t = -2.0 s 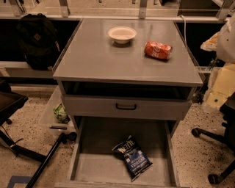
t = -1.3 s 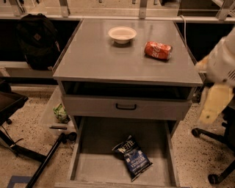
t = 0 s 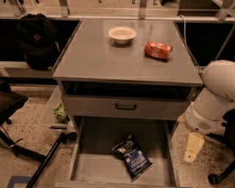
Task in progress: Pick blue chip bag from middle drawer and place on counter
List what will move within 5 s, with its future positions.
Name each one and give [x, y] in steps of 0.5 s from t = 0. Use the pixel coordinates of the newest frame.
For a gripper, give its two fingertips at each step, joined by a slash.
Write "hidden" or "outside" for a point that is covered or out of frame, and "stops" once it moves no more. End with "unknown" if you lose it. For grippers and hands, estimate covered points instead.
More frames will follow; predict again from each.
robot gripper: [187, 163]/[178, 120] [191, 167]/[182, 125] [192, 169]/[182, 127] [190, 172]/[181, 129] [188, 178]/[183, 134] [186, 182]/[183, 140] [185, 177]/[180, 135] [183, 167]/[175, 129] [180, 164]/[173, 126] [177, 162]/[172, 125] [172, 161]/[171, 126]

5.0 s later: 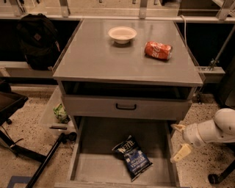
robot gripper: [172, 161]/[171, 126] [170, 163]/[170, 128] [164, 175]/[167, 138] [156, 187]/[161, 151] [152, 187]/[158, 156] [147, 187]/[154, 153] [139, 187]/[148, 148] [135, 182]/[146, 137] [132, 164]/[143, 118] [128, 164]/[140, 122] [123, 164]/[136, 126]

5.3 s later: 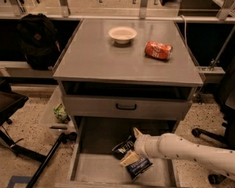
blue chip bag: [133, 157] [133, 157] [133, 157] [133, 157] [133, 158] [133, 157] [132, 157] [132, 157] [132, 156] [132, 155] [129, 161]
robot gripper: [120, 164]/[134, 128] [120, 164]/[134, 131] [119, 164]/[134, 133] [121, 165]/[136, 136] [123, 166]/[138, 139] [123, 164]/[137, 140] [123, 160]/[135, 144] [123, 159]/[133, 145] [123, 157]/[132, 146] [124, 155]/[132, 144] [120, 161]/[128, 148]

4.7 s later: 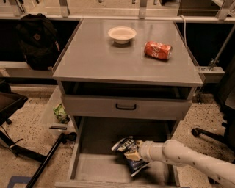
blue chip bag: [132, 154] [128, 159] [128, 154] [134, 143] [140, 132] [145, 117] [151, 97] [153, 90] [163, 74] [177, 64] [174, 55]
robot gripper: [124, 154]/[133, 144] [120, 159]/[128, 145] [118, 154]/[127, 137] [122, 143]/[132, 126] [127, 132]/[137, 115] [131, 117]/[141, 100] [134, 96]/[146, 78] [136, 89]/[148, 71] [146, 74]/[157, 57] [159, 64]/[169, 49] [157, 56]/[166, 44]

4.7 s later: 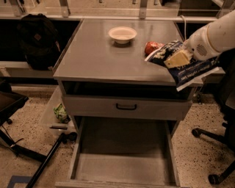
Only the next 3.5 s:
blue chip bag: [182, 63] [170, 51] [163, 46] [157, 45] [150, 48] stops
robot gripper: [164, 63]/[174, 50] [154, 52]/[162, 40] [147, 47]/[155, 37] [143, 46]/[150, 36] [138, 48]/[145, 39] stops

